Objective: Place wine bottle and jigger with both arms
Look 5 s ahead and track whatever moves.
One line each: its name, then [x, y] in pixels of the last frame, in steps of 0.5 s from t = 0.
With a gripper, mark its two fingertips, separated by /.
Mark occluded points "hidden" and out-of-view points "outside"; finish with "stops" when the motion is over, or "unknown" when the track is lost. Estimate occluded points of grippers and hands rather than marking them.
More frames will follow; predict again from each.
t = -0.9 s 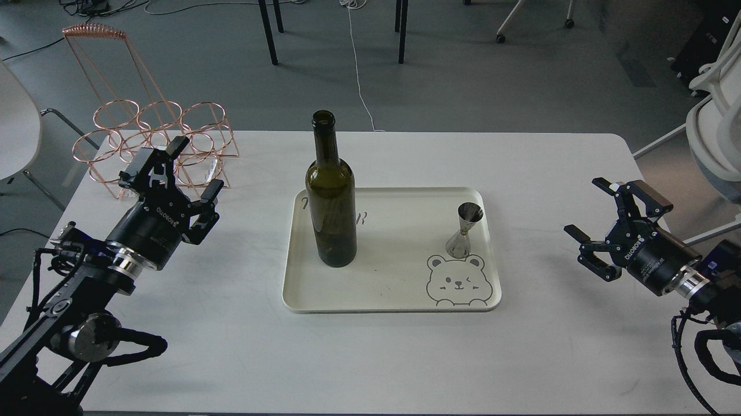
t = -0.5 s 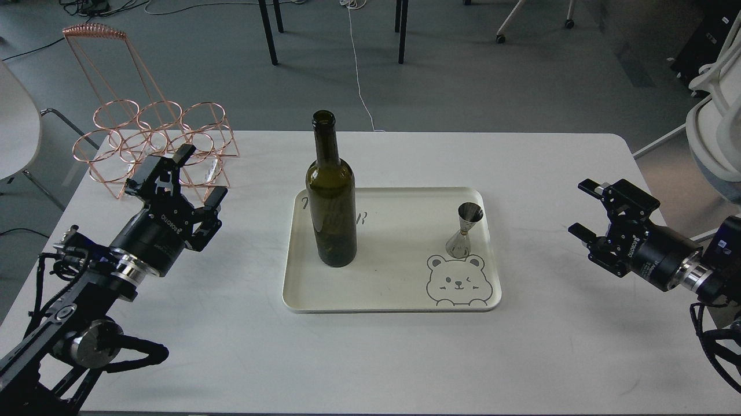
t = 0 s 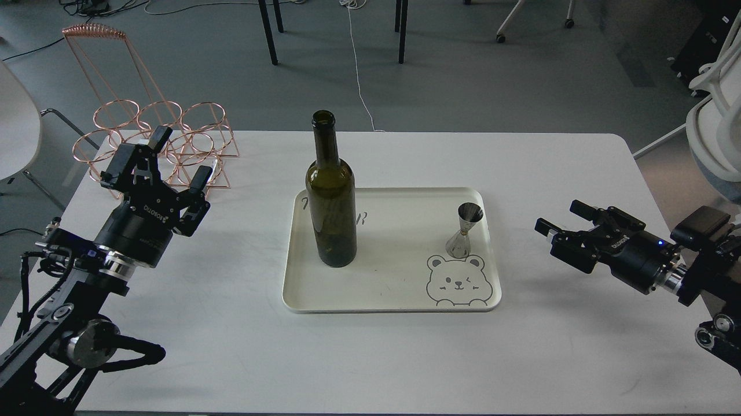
steel jigger: [464, 230] [464, 230] [459, 231] [475, 201] [566, 199] [592, 209] [588, 215] [584, 222] stops
robot's left gripper: [170, 131]/[211, 167] [171, 128]/[213, 165] [172, 128]/[214, 165] [172, 125]/[214, 162] [173, 124]/[216, 161] [174, 123]/[217, 160] [174, 122]/[218, 159] [174, 119]/[218, 156] [152, 96]/[197, 135] [271, 161]/[253, 154] [333, 169]/[303, 130]
robot's right gripper: [538, 226]/[569, 210] [465, 248]/[494, 223] [436, 232]/[448, 221] [451, 197]/[461, 190] [555, 180]/[567, 177] [580, 206]/[593, 204] [562, 215]/[598, 209] [593, 230]/[632, 220] [674, 163]/[688, 191] [595, 149]/[569, 195] [599, 151]/[572, 197]

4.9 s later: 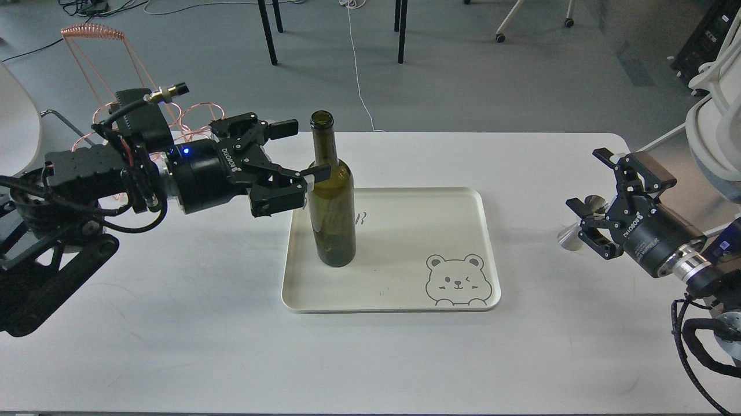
dark green wine bottle: [331, 198] [331, 198] [335, 199] [261, 103] [195, 58] [160, 72] [161, 82] [171, 103] [178, 121] [179, 129] [178, 131]
robot's left gripper: [329, 173]/[299, 134] [362, 167]/[336, 135] [357, 140]/[354, 136] outside outside outside outside [167, 16]/[161, 14] [173, 55]/[162, 52] [183, 70]/[142, 59] [159, 100]/[119, 92]

